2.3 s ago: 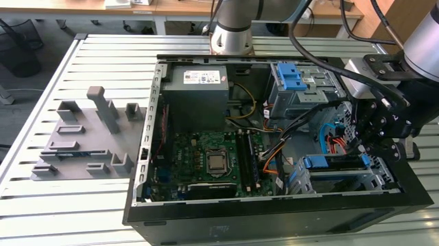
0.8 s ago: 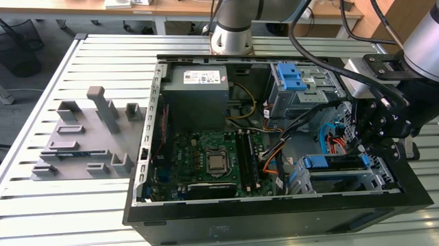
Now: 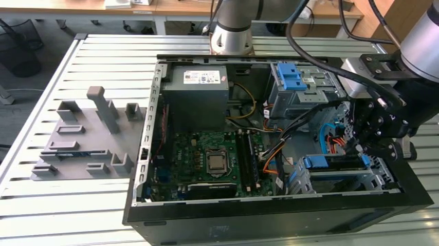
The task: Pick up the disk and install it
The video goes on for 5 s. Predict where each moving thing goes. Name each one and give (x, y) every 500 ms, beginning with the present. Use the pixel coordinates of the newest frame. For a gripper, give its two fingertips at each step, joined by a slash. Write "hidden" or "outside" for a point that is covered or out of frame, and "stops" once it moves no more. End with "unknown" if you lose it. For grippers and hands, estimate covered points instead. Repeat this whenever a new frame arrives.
gripper: (350, 151)/(351, 151) (349, 149)/(349, 149) (350, 147)/(350, 147) (344, 147)/(344, 147) (344, 145)/(344, 146) (345, 143)/(345, 143) (345, 140)/(345, 140) (343, 135)/(343, 135) (342, 131)/(342, 132) (341, 128)/(342, 129) (341, 127)/(341, 128)

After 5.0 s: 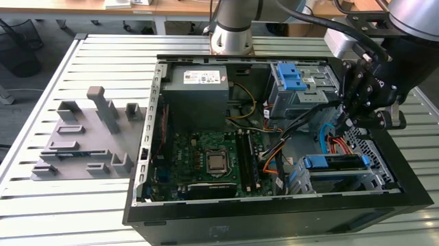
gripper: (341, 127)/(341, 128) (340, 125)/(341, 129) (339, 124)/(340, 128) (337, 122)/(340, 129) (336, 123)/(339, 130) (335, 124)/(338, 131) (334, 125)/(337, 132) (334, 128)/(336, 131) (334, 129)/(336, 132) (335, 131)/(336, 134) (335, 133)/(337, 136)

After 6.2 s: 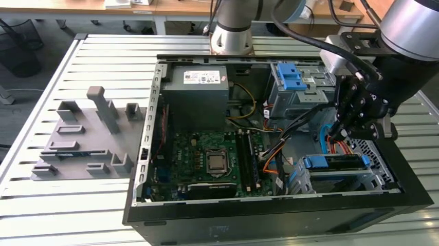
gripper: (335, 134)/(336, 138) (335, 138)/(337, 141) (336, 141)/(337, 144) (337, 144)/(338, 147) (336, 146)/(338, 149) (336, 149)/(338, 152) (337, 151)/(338, 154) stops

